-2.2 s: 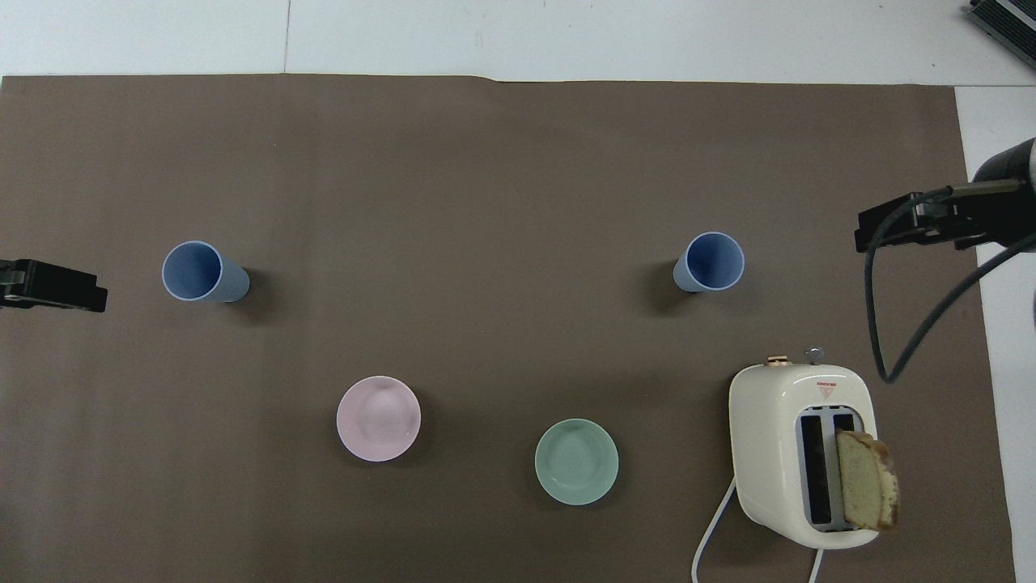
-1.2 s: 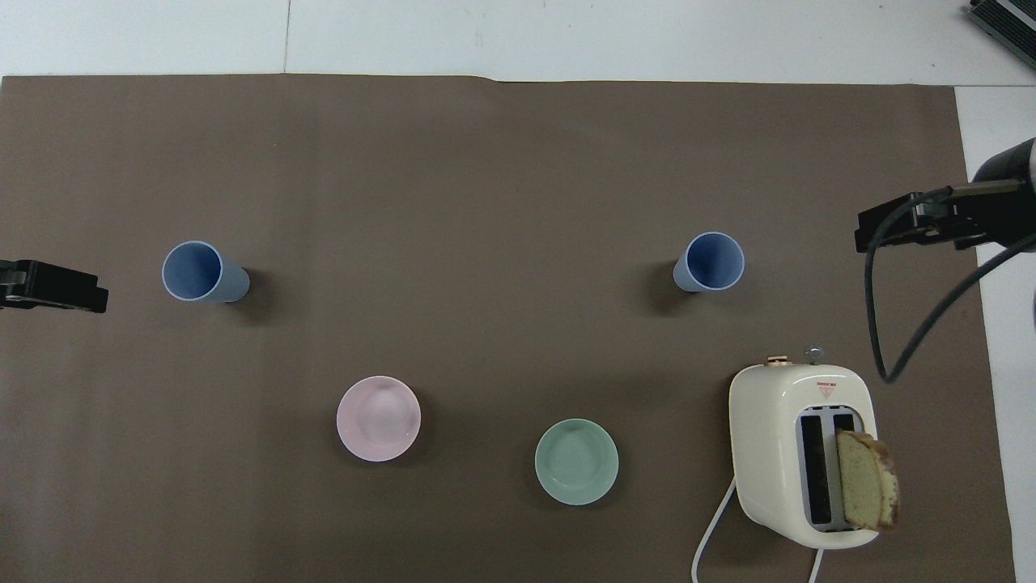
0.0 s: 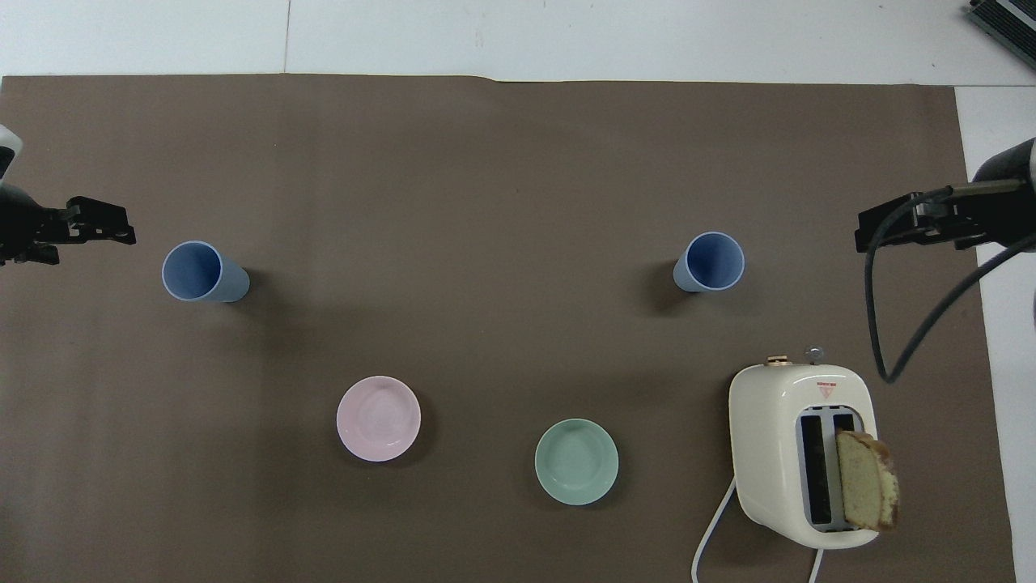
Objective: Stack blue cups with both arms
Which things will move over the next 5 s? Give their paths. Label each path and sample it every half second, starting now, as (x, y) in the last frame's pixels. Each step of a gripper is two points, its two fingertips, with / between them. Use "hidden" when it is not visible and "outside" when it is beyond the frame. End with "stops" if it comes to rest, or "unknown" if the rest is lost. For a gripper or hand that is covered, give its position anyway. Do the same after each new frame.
blue cup: (204, 272) (204, 272) (204, 272) (207, 269) (208, 252) (254, 230) (360, 235) (388, 241) (457, 270) (466, 277) (463, 279)
robot's left gripper: (124, 234)/(55, 253) (173, 246)/(115, 267) (198, 257)/(143, 279) (194, 263)/(157, 278) (176, 254)/(174, 255) (205, 228)/(202, 230) (355, 246)/(353, 247) (411, 266)/(408, 267) (437, 277)/(435, 278) (438, 277)/(434, 279) (446, 263)/(411, 280)

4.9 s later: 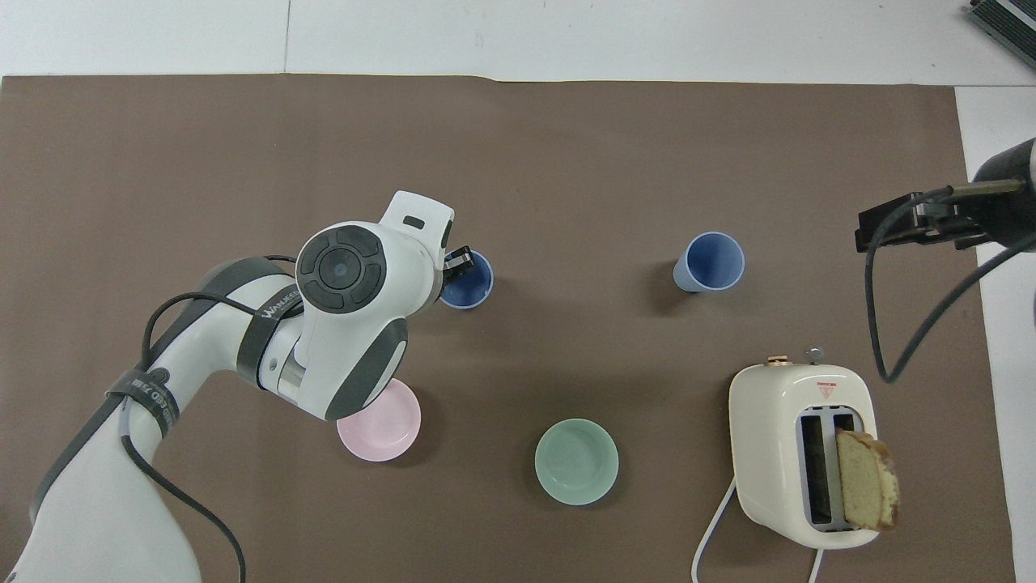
blue cup: (709, 262) (709, 262) (709, 262) (709, 262) (709, 262) (709, 262) (709, 262) (709, 262) (708, 252) (684, 227) (595, 228)
robot's left gripper: (447, 265)/(417, 281) (376, 234)/(314, 263) (249, 265)/(172, 276) (142, 297)/(56, 293) (112, 305)/(19, 299) (110, 305)/(16, 300) (99, 299)/(7, 296) stops
robot's right gripper: (957, 238)/(864, 241) (957, 238)/(864, 241) (941, 229)/(851, 232) (883, 234)/(804, 241) (836, 246)/(768, 259) (805, 245)/(743, 256) (777, 248)/(720, 259) (759, 253)/(727, 260) (734, 249)/(731, 250) (730, 220)/(726, 220) (621, 233)/(617, 232)

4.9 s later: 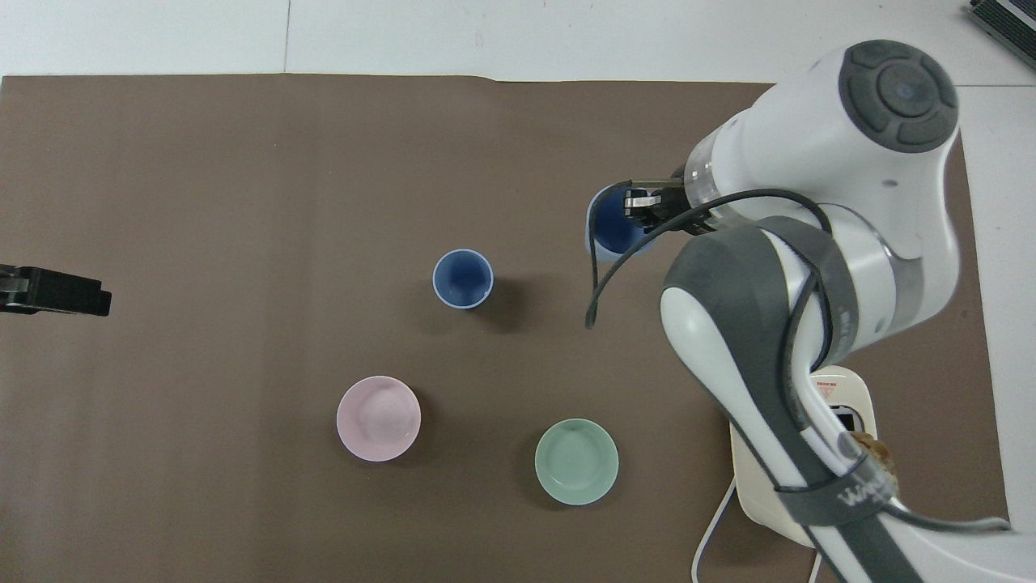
blue cup: (622, 222) (519, 245) (493, 246) (473, 250) (464, 255) (461, 261) (461, 263) (463, 266) (466, 272) stops
robot's right gripper: (652, 225)/(648, 225) (558, 250)/(554, 249) (497, 249)/(493, 249) (498, 248)/(494, 247) (498, 266)/(494, 266) (499, 266)/(495, 265) (500, 267)/(496, 267) (499, 270)/(495, 270) (500, 274)/(494, 274) (517, 275)/(480, 271) (591, 243)/(524, 235)

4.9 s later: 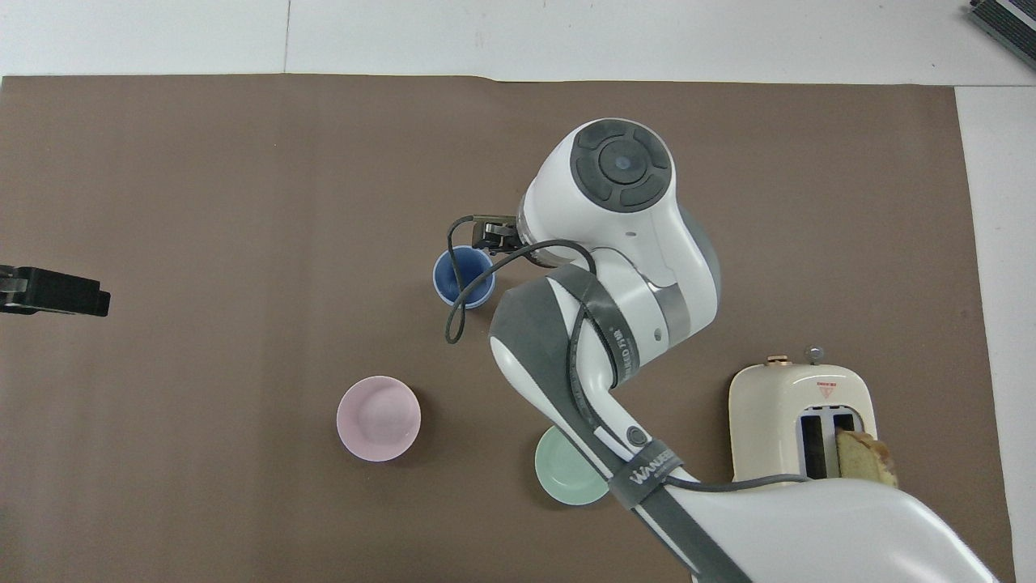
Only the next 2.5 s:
robot's right gripper: (564, 255)/(499, 247) (703, 200)/(633, 194) (862, 183)/(780, 184) (984, 205)/(892, 204) (1034, 221)/(939, 219) (1026, 222)/(930, 222)

